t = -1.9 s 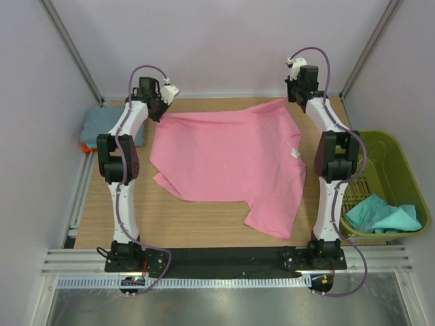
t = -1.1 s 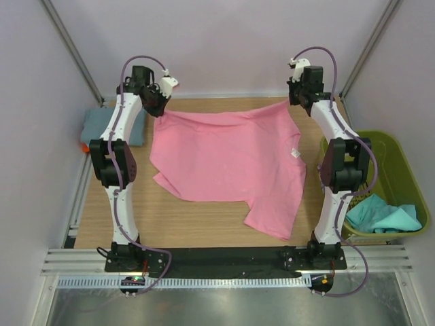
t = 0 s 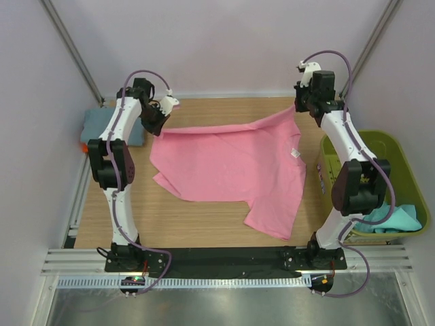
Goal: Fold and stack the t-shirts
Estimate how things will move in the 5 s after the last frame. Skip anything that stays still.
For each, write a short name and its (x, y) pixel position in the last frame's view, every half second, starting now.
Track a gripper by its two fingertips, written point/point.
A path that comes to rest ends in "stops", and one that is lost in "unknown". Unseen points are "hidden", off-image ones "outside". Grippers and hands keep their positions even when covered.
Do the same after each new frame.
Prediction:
robot's left gripper: (159, 135)/(159, 135) (157, 138)/(157, 138) (151, 144)/(156, 149) (158, 127)/(166, 133) (164, 143)/(171, 147) (164, 145)/(172, 148) stops
robot's right gripper: (297, 102)/(297, 102) (294, 120)/(294, 120) (286, 130)/(291, 129) (276, 122)/(282, 122) (267, 133)/(270, 134) (267, 139)/(271, 140) (267, 143)/(272, 144) (267, 142)/(272, 142) (269, 142)/(269, 142) (255, 154)/(255, 154) (258, 163)/(260, 163)

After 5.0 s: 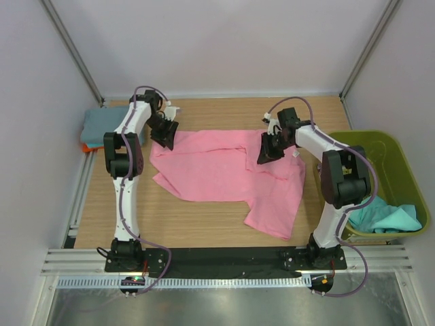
pink t-shirt: (235, 170) (235, 170) (234, 168) (233, 161) (231, 151) (231, 150) (231, 150) (235, 148) stops
robot's left gripper: (166, 147)/(173, 149) (166, 146)/(173, 148) (167, 140)/(174, 142) (165, 132)/(174, 134) (163, 112)/(177, 115) (161, 110)/(174, 113) (166, 148)/(176, 149) (164, 147)/(174, 149) (162, 139)/(173, 142) (151, 153)/(157, 154) (154, 153)/(161, 154)
robot's right gripper: (258, 162)/(260, 163) (266, 146)/(270, 147) (277, 136)/(283, 137) (277, 127)/(283, 128) (283, 114)/(290, 115) (282, 106)/(290, 107) (278, 122)/(286, 124) (280, 123)/(288, 124) (282, 121)/(290, 122) (288, 113)/(297, 113) (288, 126)/(297, 124)

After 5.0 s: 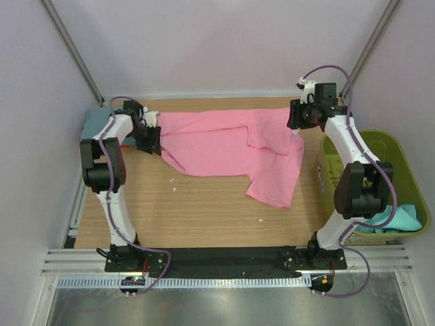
robot's left gripper: (154, 154)/(161, 154) (154, 153)/(161, 153) (157, 152)/(162, 152) (159, 153)/(163, 153) (162, 163)/(162, 163) (157, 162)/(157, 162) (153, 168)/(157, 168) stops
robot's right gripper: (287, 125)/(297, 124) (288, 130)/(298, 128) (289, 131)/(299, 129) (289, 131)/(299, 130) (288, 133)/(299, 131) (288, 136)/(298, 134) (285, 153)/(294, 149) (283, 196)/(286, 187) (285, 212)/(284, 202) (285, 214)/(284, 206) (285, 208)/(285, 208)

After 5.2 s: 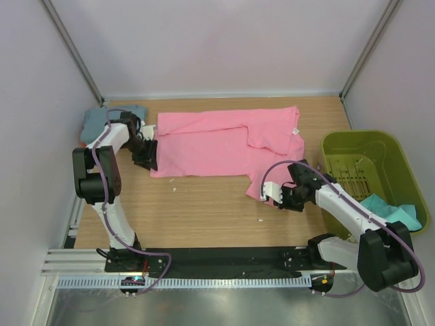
pink t-shirt: (235, 147) (235, 147) (235, 147) (235, 147) (235, 147) (234, 147) (232, 141) (229, 135) (229, 133) stops
robot's left gripper: (151, 169)/(157, 169) (152, 168)/(158, 168) (152, 171)/(158, 171) (151, 174)/(156, 174) (152, 175)/(155, 175) (153, 174)/(153, 174) (153, 147)/(153, 147) (156, 139)/(156, 139) (156, 132)/(156, 132) (156, 126)/(156, 126) (157, 123)/(164, 124)
robot's right gripper: (285, 208)/(285, 207) (286, 212)/(286, 206) (285, 209)/(285, 208) (285, 209)/(285, 209) (285, 209)/(285, 209) (286, 203)/(286, 202) (296, 153)/(296, 153) (294, 115)/(295, 115) (288, 105)/(289, 105) (286, 97)/(286, 97) (283, 97)/(293, 93)

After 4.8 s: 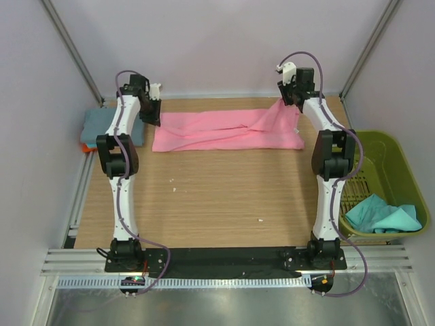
pink t-shirt: (230, 130) (229, 130) (229, 130) (229, 130) (229, 130) (229, 130) (229, 130) (229, 130) (229, 130) (229, 133) (228, 154)
robot's left gripper: (158, 125)/(161, 125) (157, 118)/(167, 120) (171, 143)/(178, 144) (170, 145)/(177, 146) (170, 145)/(177, 146) (170, 145)/(177, 146) (169, 144)/(176, 145) (166, 137)/(173, 139) (167, 141)/(174, 143) (168, 152)/(174, 154) (165, 178)/(172, 181)
robot's right gripper: (284, 98)/(288, 95) (278, 103)/(287, 101) (269, 123)/(276, 124) (269, 125)/(272, 126) (268, 130)/(271, 130) (262, 116)/(262, 116) (244, 102)/(255, 103) (265, 119)/(277, 121) (266, 129)/(278, 129) (265, 131)/(277, 130) (267, 153)/(279, 152)

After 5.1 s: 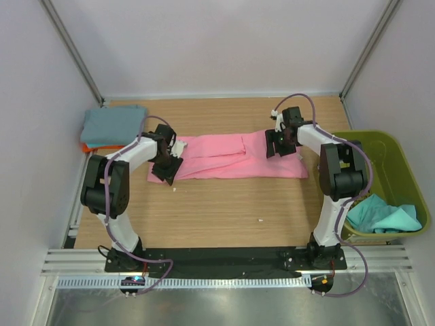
pink t-shirt: (228, 156) (229, 158) (228, 153) (223, 143) (211, 149) (211, 149) (212, 149) (215, 150) (219, 153) (222, 157) (222, 160)
robot's left gripper: (164, 180)/(171, 184) (161, 180)/(168, 184) (167, 170)/(173, 173) (177, 170)/(182, 174) (183, 177)/(188, 183) (173, 155)/(182, 172) (172, 177)/(178, 194) (181, 175)/(187, 196) (202, 184)/(205, 207) (229, 192)/(231, 216) (238, 193)/(241, 217)
robot's right gripper: (268, 157)/(280, 155) (269, 159)/(282, 157) (267, 152)/(280, 151) (253, 122)/(265, 119) (239, 116)/(253, 111) (252, 101)/(269, 96) (249, 114)/(265, 112) (244, 123)/(260, 121) (232, 115)/(247, 115) (222, 111)/(235, 111) (214, 113)/(226, 113)

